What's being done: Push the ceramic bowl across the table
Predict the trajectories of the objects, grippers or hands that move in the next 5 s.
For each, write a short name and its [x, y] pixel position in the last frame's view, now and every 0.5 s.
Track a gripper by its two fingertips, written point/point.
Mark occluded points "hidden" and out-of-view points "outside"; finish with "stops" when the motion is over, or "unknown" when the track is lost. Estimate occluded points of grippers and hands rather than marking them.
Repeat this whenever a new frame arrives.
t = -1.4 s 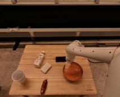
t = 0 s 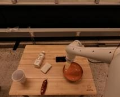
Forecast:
orange ceramic bowl: [73, 72] [73, 72] [73, 72] [73, 72] [73, 72] [73, 72] [73, 72] [73, 72] [73, 72] [73, 70] [72, 65]
robot's right gripper: [66, 69]/[69, 58] [66, 68]/[69, 58] [66, 69]/[69, 58] [68, 70]/[71, 59] [73, 73]/[75, 62] [73, 73]/[75, 63] [73, 74]/[75, 63] [72, 72]/[74, 62] [72, 67]/[73, 56] [72, 62]/[73, 52] [71, 58]/[72, 48]

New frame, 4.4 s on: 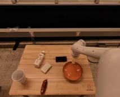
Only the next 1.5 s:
orange ceramic bowl: [73, 71] [72, 65] [72, 61] [72, 57]
black smartphone: [61, 59] [61, 59] [60, 58] [59, 57]
robot's right gripper: [72, 63]/[73, 53] [72, 59]/[72, 49] [71, 54]/[71, 45] [70, 51]/[71, 41]

